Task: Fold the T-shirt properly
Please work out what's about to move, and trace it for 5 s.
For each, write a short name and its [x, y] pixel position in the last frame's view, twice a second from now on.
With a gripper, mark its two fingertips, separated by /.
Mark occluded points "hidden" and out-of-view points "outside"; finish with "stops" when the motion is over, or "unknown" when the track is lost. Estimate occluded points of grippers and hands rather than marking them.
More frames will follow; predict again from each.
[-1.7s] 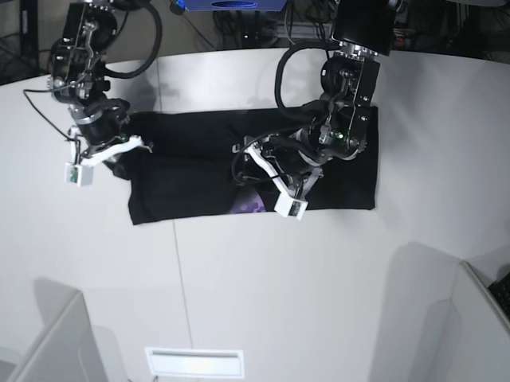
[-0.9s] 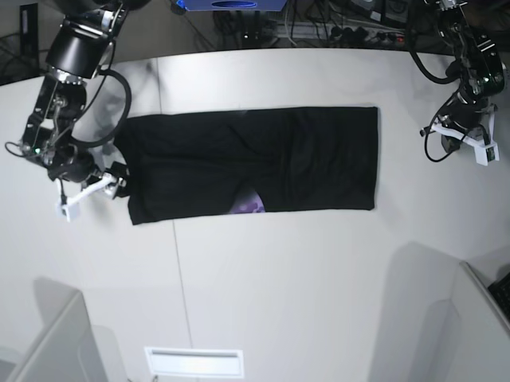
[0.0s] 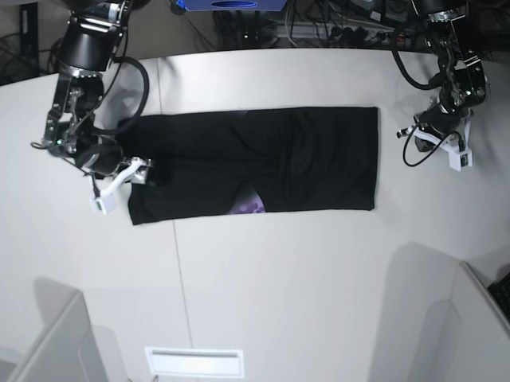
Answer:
black T-shirt with sun print: [250, 162] [240, 165] [232, 167] [231, 169] [248, 168] [270, 167] [284, 166] [285, 164] stops
robot's left gripper: [418, 151]/[418, 151] [388, 163]/[388, 163] [350, 175]/[350, 175] [329, 185]/[329, 185] [334, 185]/[334, 185] [340, 184]/[340, 184] [341, 182]/[341, 182] [388, 157]/[388, 157] [430, 121]/[430, 121] stops
robot's right gripper: [162, 181]/[138, 176] [156, 173]/[152, 172] [133, 184]/[130, 184] [150, 197]/[147, 198] [191, 206]/[188, 207] [262, 197]/[259, 199] [299, 190]/[296, 191] [320, 180]/[317, 181] [308, 187]/[305, 188] [318, 183]/[310, 185] [346, 167]/[314, 177]

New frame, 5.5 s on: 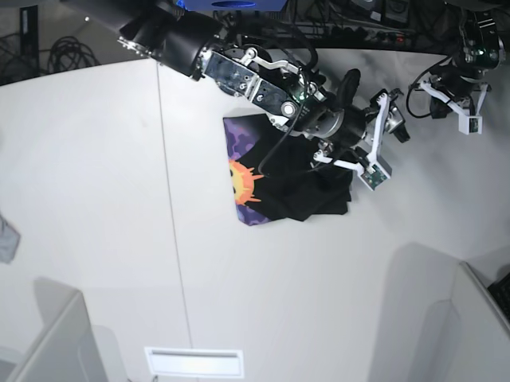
black T-shirt with sun print: [288, 165] [288, 165] [288, 165] [294, 163] [295, 163] [295, 163] [295, 163] [293, 161] [280, 152] [268, 143] [263, 135]
robot's left gripper: [432, 118]/[432, 118] [430, 119]/[430, 119] [430, 116]/[430, 116] [430, 116]/[430, 116] [397, 144]/[397, 144] [386, 160]/[354, 164] [350, 166]/[320, 171] [336, 160]/[332, 160] [309, 163]/[304, 161] [299, 162]/[296, 158] [285, 161]/[283, 155]
robot's right gripper: [407, 146]/[377, 167] [300, 211]/[300, 211] [302, 192]/[302, 192] [379, 195]/[379, 195] [245, 197]/[245, 197] [208, 174]/[207, 174] [207, 173]/[207, 173] [176, 170]/[176, 169] [137, 152]/[137, 152] [112, 134]/[112, 134] [107, 127]/[107, 127]

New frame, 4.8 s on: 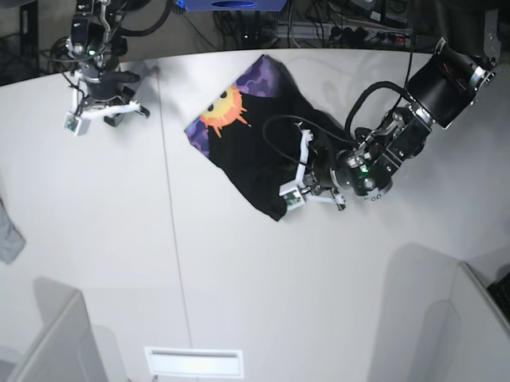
black T-shirt with sun print: [264, 136] [263, 134] [262, 132] [255, 129] [254, 129] [256, 131] [259, 134] [262, 138] stops
robot's left gripper: [291, 161]/[289, 156] [278, 161]/[277, 155] [266, 165]/[267, 159] [250, 162]/[251, 156] [255, 159]/[256, 153] [264, 197]/[266, 167] [251, 274]/[234, 222] [355, 199]/[355, 198] [354, 124]/[354, 124] [366, 29]/[366, 29] outside
robot's right gripper: [111, 128]/[111, 128] [99, 123]/[99, 123] [100, 119]/[99, 119] [99, 119]/[99, 119] [99, 121]/[99, 121] [100, 121]/[100, 121] [101, 120]/[101, 120] [111, 129]/[111, 129] [93, 106]/[93, 106] [89, 34]/[89, 34] outside

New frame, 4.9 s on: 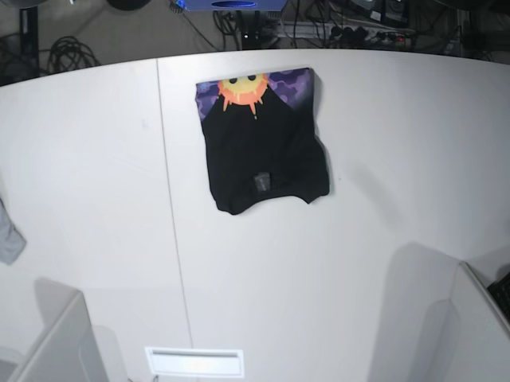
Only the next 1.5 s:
robot's left gripper: outside outside outside [320, 16]/[319, 16]

